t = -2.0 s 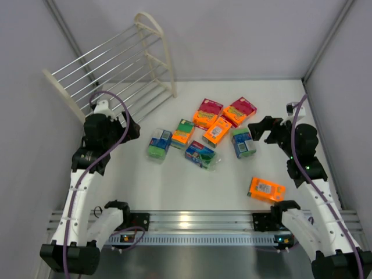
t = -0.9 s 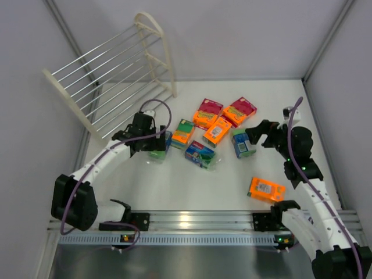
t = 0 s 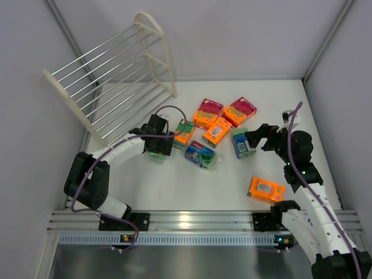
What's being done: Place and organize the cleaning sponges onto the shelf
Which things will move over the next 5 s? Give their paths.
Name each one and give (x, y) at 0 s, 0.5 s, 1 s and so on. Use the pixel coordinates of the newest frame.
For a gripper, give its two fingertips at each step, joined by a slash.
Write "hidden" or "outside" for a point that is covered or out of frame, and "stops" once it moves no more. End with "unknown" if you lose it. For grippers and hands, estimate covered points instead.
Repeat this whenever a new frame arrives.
green sponge pack with blue label: (159, 144) (159, 144) (160, 143) (160, 116) (129, 46) hidden hidden hidden hidden (70, 67) (70, 67)
robot's left gripper: (149, 148)/(168, 152) (149, 148)/(167, 152) (153, 149)/(167, 152) (149, 120)/(166, 121) (115, 62)/(136, 57) (69, 73)/(86, 62) (65, 76)/(83, 66) (67, 81)/(85, 71) (62, 77)/(84, 63) (113, 68)/(139, 63) (176, 132)/(196, 135)
robot's right gripper: (246, 132)/(263, 132) (245, 133)/(262, 132) (244, 135)/(261, 135) (241, 135)/(257, 134) (238, 134)/(252, 132) (235, 134)/(248, 132) (233, 134)/(246, 133) (233, 135)/(246, 134) (233, 136)/(246, 134) (235, 134)/(250, 133) (243, 134)/(260, 136)

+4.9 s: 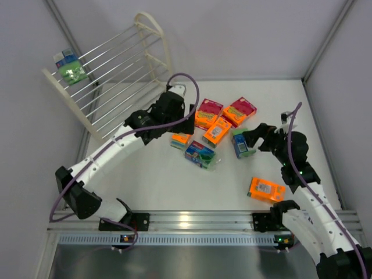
green sponge pack with blue and red label: (201, 155) (201, 155) (201, 155) (202, 154) (202, 155) (192, 165) (185, 176) (187, 178) (187, 179) (187, 180) (185, 151)
robot's left gripper: (172, 123)/(193, 126) (182, 146)/(202, 148) (184, 152)/(202, 144) (190, 155)/(206, 144) (192, 156)/(206, 148) (180, 159)/(196, 160) (177, 164)/(195, 172) (180, 168)/(199, 172) (175, 177)/(195, 180) (178, 186)/(196, 190) (182, 173)/(198, 177)
robot's right gripper: (244, 132)/(260, 134) (241, 139)/(257, 142) (239, 143)/(254, 145) (236, 147)/(251, 149) (236, 148)/(251, 149) (236, 148)/(250, 149) (236, 149)/(251, 151) (236, 151)/(251, 153) stops

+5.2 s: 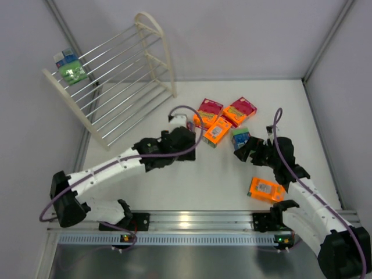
green sponge pack with blue and red label: (184, 139) (137, 56) (85, 41) (89, 44) (87, 44) (90, 48) (94, 49) stops
robot's left gripper: (176, 149)/(193, 150) (136, 70)/(155, 65) (92, 53)/(108, 44) (97, 62)/(113, 54) (94, 60)/(111, 52) (96, 66)/(113, 58) (91, 61)/(113, 51) (115, 54)/(140, 47) (169, 108)/(191, 110) (162, 141)/(182, 142) (159, 151)/(179, 151)
robot's right gripper: (235, 152)/(249, 155) (233, 151)/(247, 155) (232, 151)/(246, 154) (229, 152)/(244, 155) (226, 149)/(240, 153) (224, 150)/(238, 153) (224, 150)/(238, 153) (232, 122)/(250, 125) (239, 129)/(259, 132) (236, 140)/(255, 142) (233, 143)/(251, 145)

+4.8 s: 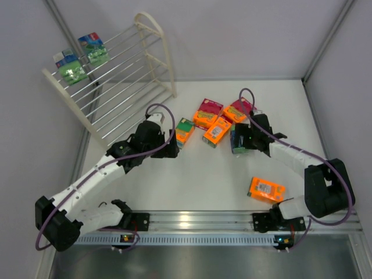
green sponge pack with blue label: (240, 140) (241, 140) (240, 138) (232, 139) (223, 140) (218, 141) (218, 142) (214, 145) (203, 156) (194, 165) (193, 168)
orange sponge box: (217, 132) (217, 132) (217, 132) (214, 133) (211, 135) stops
robot's left gripper: (159, 149)/(179, 150) (160, 151)/(179, 152) (169, 153)/(187, 155) (189, 146)/(205, 149) (200, 147)/(213, 151) (207, 151)/(219, 156) (211, 154)/(217, 156) (208, 156)/(211, 157) (193, 174)/(195, 175) (182, 173)/(185, 176) (178, 168)/(192, 184)
robot's right gripper: (233, 143)/(252, 144) (232, 141)/(250, 142) (233, 136)/(245, 137) (223, 137)/(232, 140) (220, 134)/(225, 139) (214, 138)/(219, 142) (214, 138)/(219, 143) (213, 142)/(223, 150) (229, 152)/(244, 161) (234, 156)/(250, 166) (235, 157)/(250, 167)

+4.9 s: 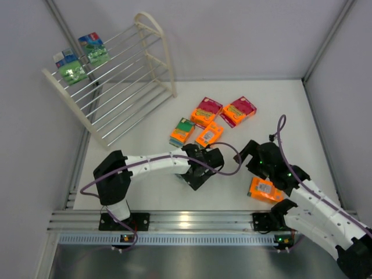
green sponge pack with blue label: (192, 167) (195, 168) (195, 169) (195, 169) (195, 168) (198, 159) (177, 100) (150, 49) (132, 35) (125, 29) (126, 31)
robot's left gripper: (176, 169)/(190, 184) (182, 167)/(200, 178) (183, 168)/(200, 178) (180, 175)/(197, 184) (182, 172)/(198, 180) (186, 170)/(199, 176) (173, 110)/(189, 111) (144, 61)/(160, 56) (131, 49)/(146, 42) (124, 45)/(139, 36) (122, 49)/(140, 37)
robot's right gripper: (235, 157)/(250, 167) (235, 157)/(250, 167) (233, 161)/(249, 170) (230, 161)/(246, 171) (230, 162)/(245, 171) (229, 161)/(244, 171) (227, 162)/(243, 170) (220, 152)/(238, 157) stops

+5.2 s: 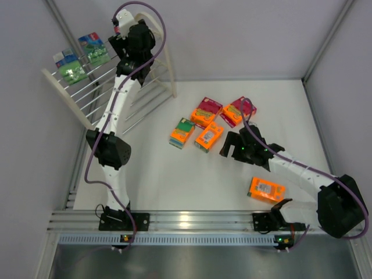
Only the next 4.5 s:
orange and green sponge pack: (182, 133) (182, 133) (182, 133) (182, 133) (182, 133) (182, 133) (182, 133) (182, 133) (181, 133) (167, 127)
robot's left gripper: (122, 48)/(141, 37) (122, 41)/(143, 31) (126, 56)/(149, 53) (152, 119)/(170, 119) (170, 135)/(187, 141) (169, 133)/(185, 141) (171, 133)/(186, 140) (174, 131)/(189, 138) (175, 132)/(187, 138) (161, 128)/(176, 130)
robot's right gripper: (221, 153)/(238, 157) (221, 150)/(239, 154) (224, 134)/(242, 136) (230, 140)/(248, 143) (236, 151)/(253, 154) (238, 151)/(254, 155) (236, 152)/(253, 156) stops

